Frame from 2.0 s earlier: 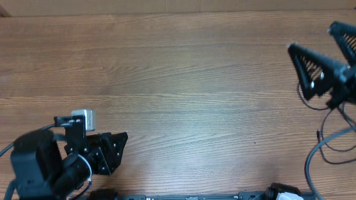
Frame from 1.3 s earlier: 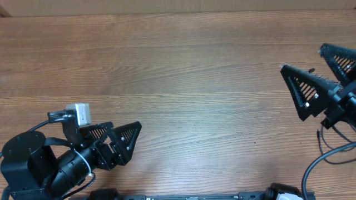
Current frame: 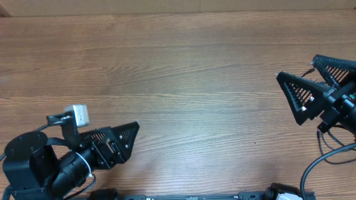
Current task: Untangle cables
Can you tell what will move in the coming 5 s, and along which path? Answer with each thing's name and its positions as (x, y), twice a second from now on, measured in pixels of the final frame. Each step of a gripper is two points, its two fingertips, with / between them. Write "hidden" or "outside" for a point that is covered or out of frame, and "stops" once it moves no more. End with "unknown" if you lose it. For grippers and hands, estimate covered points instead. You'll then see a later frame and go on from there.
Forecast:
robot's left gripper: (112, 128)/(137, 123) (78, 88)/(122, 106) (83, 100)/(127, 116) (91, 109)/(131, 121) (93, 107)/(130, 117) (101, 107)/(133, 117) (106, 112)/(135, 123) (105, 112)/(135, 123) (88, 116)/(120, 118) (79, 119)/(111, 117) (81, 119)/(113, 117)

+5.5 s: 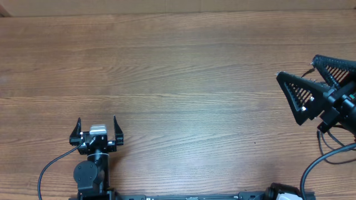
robot's right gripper: (281, 75)/(312, 58) (281, 75)/(312, 58) (288, 81)/(322, 81) (305, 94)/(350, 94) (286, 97)/(335, 82) (255, 111)/(291, 90) (258, 107)/(291, 93) (271, 100)/(305, 97) (271, 105)/(303, 105) (267, 106)/(298, 106) (252, 114)/(282, 108)

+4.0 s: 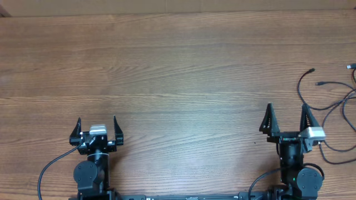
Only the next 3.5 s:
robot's right gripper: (271, 105)/(303, 105) (267, 106)/(298, 106) (252, 114)/(282, 108) (255, 113)/(286, 109) (258, 112)/(288, 110) stops

